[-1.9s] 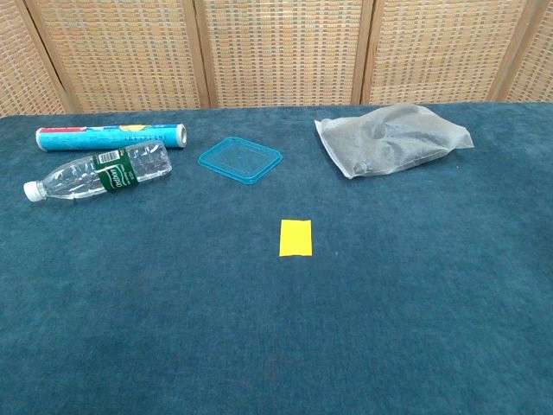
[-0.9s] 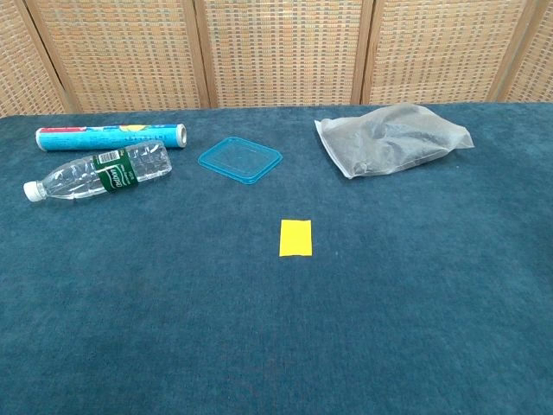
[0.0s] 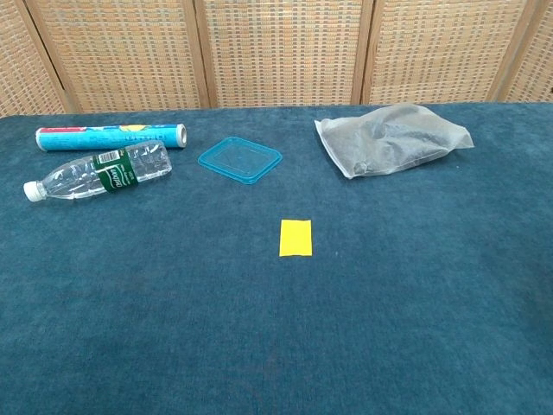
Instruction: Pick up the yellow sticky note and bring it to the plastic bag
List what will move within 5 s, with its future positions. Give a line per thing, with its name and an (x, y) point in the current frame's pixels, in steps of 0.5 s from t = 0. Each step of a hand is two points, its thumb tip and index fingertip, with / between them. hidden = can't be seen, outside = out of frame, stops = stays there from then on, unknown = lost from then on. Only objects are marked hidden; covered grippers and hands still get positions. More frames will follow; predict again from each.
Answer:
right robot hand: outside (450, 211)/(412, 90) (356, 225)/(327, 124) (313, 240)/(290, 161) (298, 256)/(276, 180) (300, 260)/(279, 188) (299, 260)/(280, 190) (296, 254)/(280, 193) (296, 212)/(278, 161) (300, 227)/(281, 164) (294, 250)/(278, 192)

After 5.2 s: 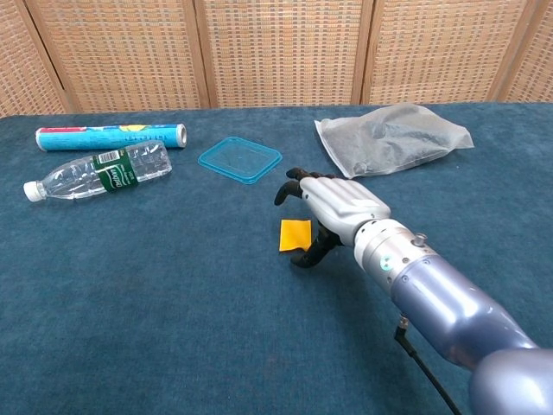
yellow sticky note: (296, 235) (296, 234) (296, 232) (296, 232) (296, 231) (296, 229) (296, 229) (296, 230) (292, 227) (288, 218) (286, 193)
right robot hand: (292, 259)/(277, 203) (297, 253)/(284, 199) (301, 247)/(293, 201) (301, 248)/(300, 227) (301, 245)/(301, 231) (302, 239)/(300, 232) (302, 239)/(300, 232) (300, 238)/(299, 231) (293, 230)/(291, 224) (287, 213)/(285, 207) (282, 183)/(281, 177)

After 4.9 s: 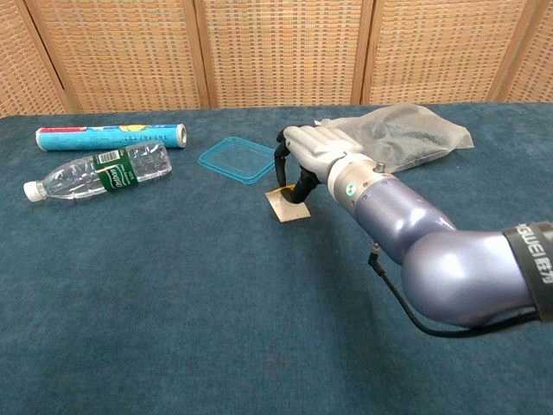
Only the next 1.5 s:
yellow sticky note: (288, 203) (280, 155) (321, 138) (376, 126)
right robot hand: (283, 192)/(283, 186) (278, 149)/(277, 144) (327, 127)/(328, 121) (390, 113)/(392, 106)

